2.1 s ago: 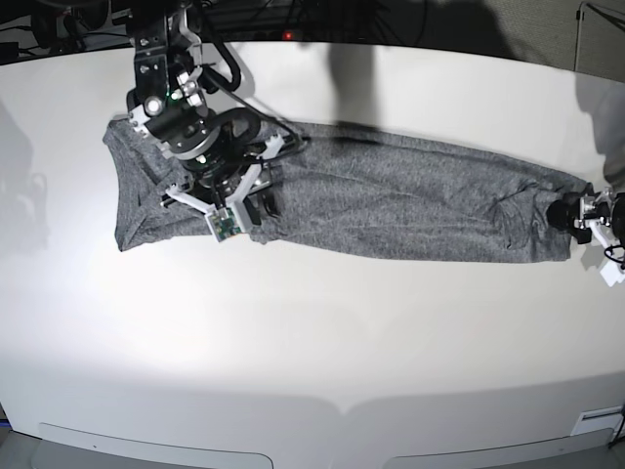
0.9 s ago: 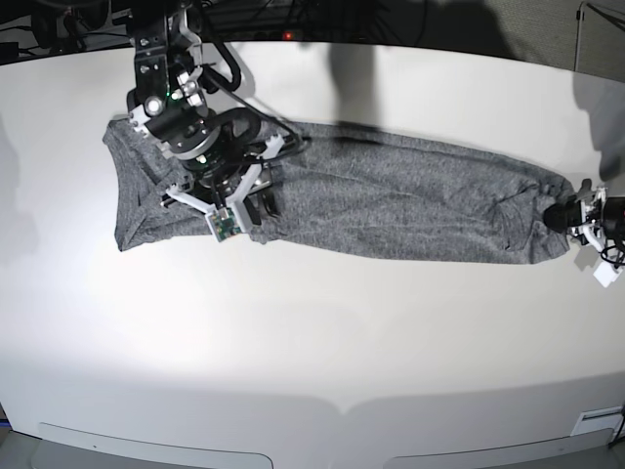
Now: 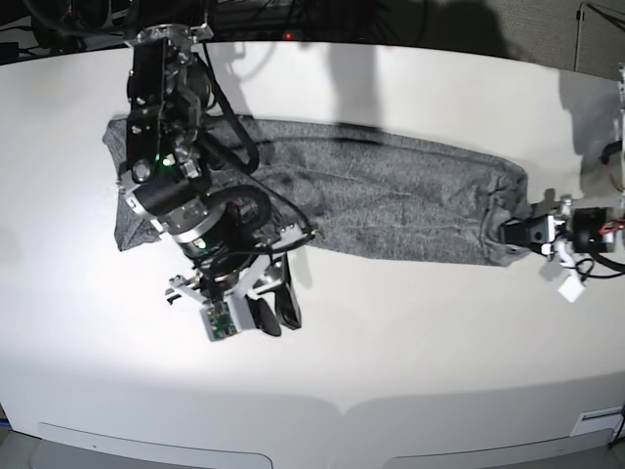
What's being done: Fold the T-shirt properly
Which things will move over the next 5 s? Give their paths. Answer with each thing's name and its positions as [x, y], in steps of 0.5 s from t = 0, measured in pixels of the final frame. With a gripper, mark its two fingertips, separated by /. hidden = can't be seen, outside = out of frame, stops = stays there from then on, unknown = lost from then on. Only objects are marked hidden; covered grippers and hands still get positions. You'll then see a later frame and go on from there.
grey T-shirt: [316, 190] [304, 190] [294, 188] [292, 187] stops
robot's left gripper: [508, 235]/[506, 236] [443, 242]/[441, 242] [402, 208]/[401, 207] [373, 211]/[372, 211] [369, 215]/[359, 209] [375, 239]/[358, 232] [333, 237]/[315, 228] [385, 205]/[372, 198] [346, 196]/[334, 188] [384, 208]/[373, 196] [381, 187]/[368, 177]
robot's right gripper: [308, 329]/[292, 337] [296, 357]/[277, 366] [291, 361]/[273, 370] [291, 358]/[272, 367] [290, 358]/[272, 367] [291, 357]/[272, 366] [290, 356]/[272, 365] [290, 355]/[272, 364] stops

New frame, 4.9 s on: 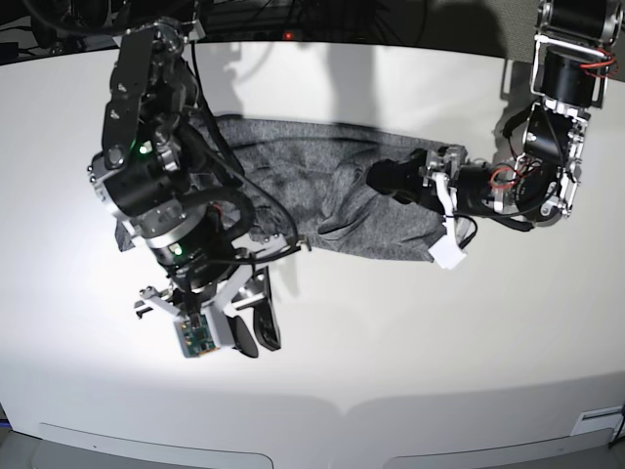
robot's left gripper: [390, 187]/[375, 176] [317, 154]/[307, 144] [324, 207]/[312, 191] [366, 175]/[349, 160] [342, 182]/[325, 167] [333, 182]/[315, 166] [355, 219]/[334, 201] [360, 237]/[339, 218] [384, 313]/[358, 293] [360, 326]/[333, 305] [359, 326]/[332, 304]
robot's right gripper: [291, 350]/[273, 359] [291, 350]/[273, 359] [291, 350]/[273, 359] [291, 349]/[273, 358] [291, 349]/[273, 358] [291, 349]/[273, 358] [291, 349]/[273, 358] [259, 342]/[241, 350] [98, 275]/[84, 276] [114, 201]/[77, 199] [153, 194]/[126, 192]

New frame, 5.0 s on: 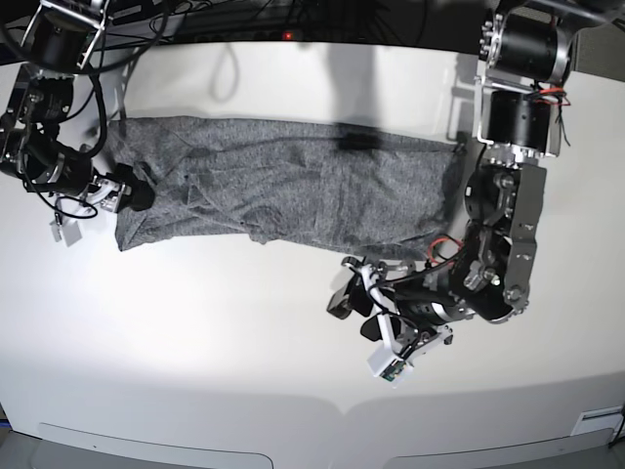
grey T-shirt: [287, 187] [289, 187] [303, 188] [336, 193] [377, 199] [392, 199] [395, 193] [395, 191] [395, 191] [395, 191] [404, 195]
robot's left gripper: [359, 326]/[332, 304] [361, 320]/[335, 298] [400, 218]/[376, 198] [409, 216]/[385, 197] [413, 217]/[389, 197] [462, 279]/[437, 255] [531, 296]/[504, 276] [524, 295]/[497, 275] [524, 295]/[497, 275] [515, 293]/[488, 274] [520, 295]/[493, 276]
robot's right gripper: [153, 194]/[126, 192] [158, 182]/[140, 180] [203, 177]/[192, 179] [228, 229]/[226, 230] [344, 243]/[342, 246] [406, 242]/[403, 245] [456, 217]/[443, 233] [458, 202]/[445, 221] [414, 236]/[403, 258] [422, 185]/[422, 211] [436, 179]/[436, 203]

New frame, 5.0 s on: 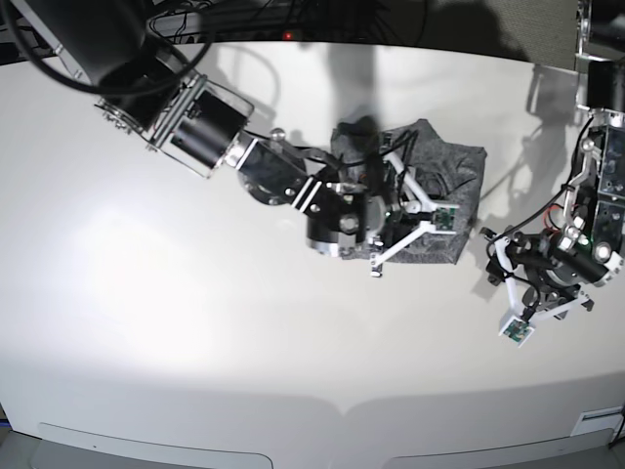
grey T-shirt: [404, 195] [417, 191] [418, 190] [418, 190] [418, 190] [419, 191] [424, 208] [425, 219] [420, 216] [418, 207] [418, 209]
robot's left gripper: [520, 295]/[493, 276] [545, 308]/[519, 287] outside/[602, 325] [617, 336]/[588, 322] [614, 333]/[586, 320] [614, 333]/[586, 320] [612, 330]/[584, 317] [612, 330]/[584, 317] [612, 330]/[584, 316] [602, 307]/[574, 293] [496, 323]/[463, 300]
robot's right gripper: [436, 179]/[436, 203] [503, 214]/[499, 239] [521, 231]/[513, 255] [473, 251]/[463, 273] [448, 212]/[442, 235] [488, 248]/[481, 271] [523, 310]/[508, 330] [539, 309]/[525, 329] [513, 313]/[498, 326] [517, 321]/[502, 336] [356, 336]/[339, 355]

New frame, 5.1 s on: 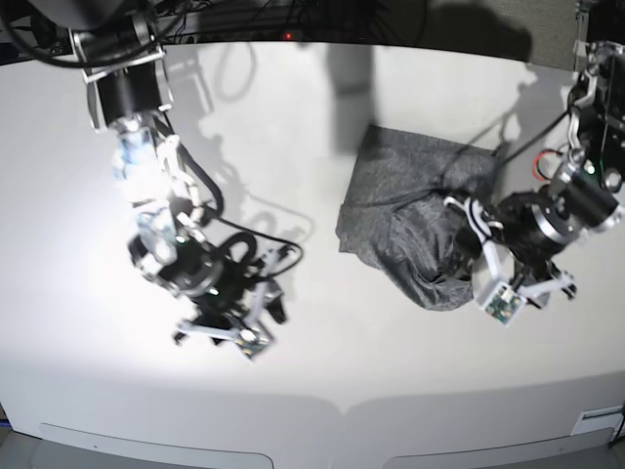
robot's left gripper: [484, 301]/[452, 277] [440, 254]/[406, 234] [439, 222]/[409, 204] [424, 233]/[392, 214] [418, 207]/[405, 199] [420, 218]/[415, 216] [414, 215]/[413, 214] [423, 219]/[404, 208] [416, 231]/[396, 220] [417, 241]/[396, 230] [414, 232]/[400, 224]
robot's right gripper: [315, 327]/[296, 344] [171, 265]/[150, 273] [171, 271]/[149, 278] stops

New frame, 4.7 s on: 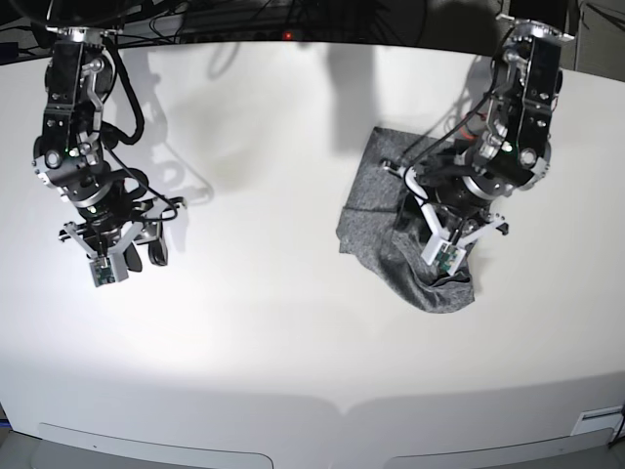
grey T-shirt: [420, 213] [420, 213] [436, 211] [456, 209] [474, 206] [486, 203] [488, 203] [491, 209] [493, 219] [490, 230] [479, 238]
robot's left gripper: [417, 236]/[397, 225] [415, 229]/[414, 228] [469, 240]/[468, 239] [530, 209]/[529, 209] [599, 213]/[598, 213] [584, 175]/[583, 175] [588, 182]/[563, 174] [517, 161]/[491, 156] [530, 170]/[507, 163] [555, 226]/[532, 217] [556, 250]/[532, 247]
robot's right gripper: [174, 271]/[153, 278] [174, 271]/[153, 278] [174, 271]/[153, 278] [175, 271]/[153, 278] [212, 263]/[190, 272] [346, 265]/[326, 282] [402, 308]/[381, 323] [428, 273]/[412, 287] [439, 187]/[430, 206] [441, 126]/[435, 148] [357, 262]/[340, 279]

